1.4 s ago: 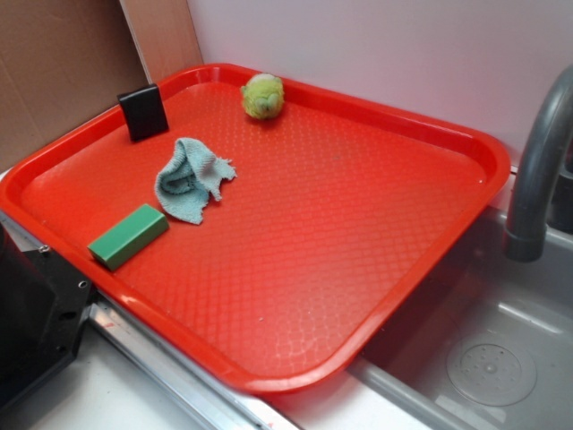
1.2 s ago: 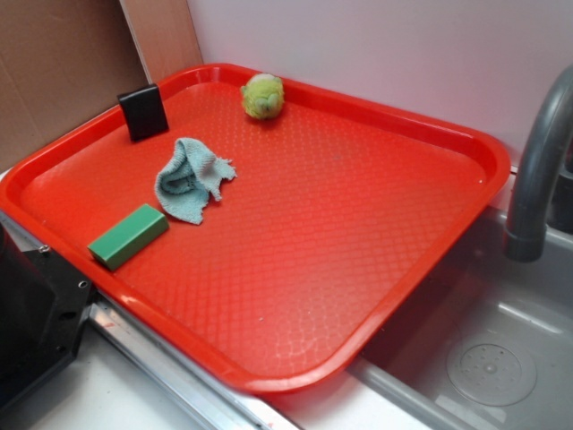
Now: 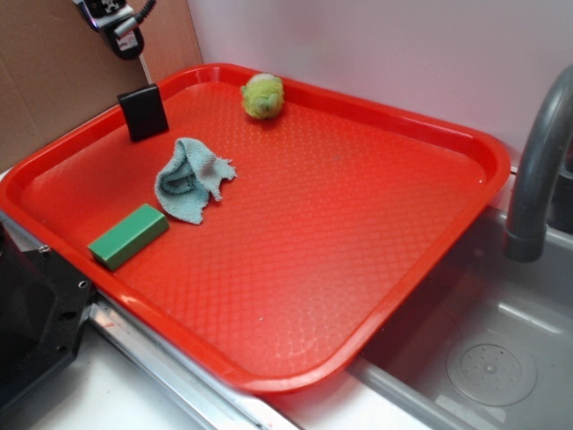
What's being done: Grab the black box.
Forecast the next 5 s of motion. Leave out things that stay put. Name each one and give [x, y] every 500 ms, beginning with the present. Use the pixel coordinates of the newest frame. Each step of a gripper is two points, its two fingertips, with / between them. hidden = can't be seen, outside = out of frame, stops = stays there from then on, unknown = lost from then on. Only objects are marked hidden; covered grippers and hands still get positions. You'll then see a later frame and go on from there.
black box: [143, 113] [143, 113] [143, 113] [143, 113] [143, 113] [143, 113] [143, 113] [144, 114] [141, 116] [121, 82] [120, 23]
black robot gripper: [131, 57]/[104, 27] [132, 60]/[104, 29] [133, 62]/[105, 31] [142, 79]/[114, 47] [156, 110]/[127, 79] [165, 135]/[137, 103] [169, 146]/[143, 115] [167, 142]/[147, 121] [165, 143]/[145, 125] [156, 106]/[128, 88] [171, 48]/[129, 29]

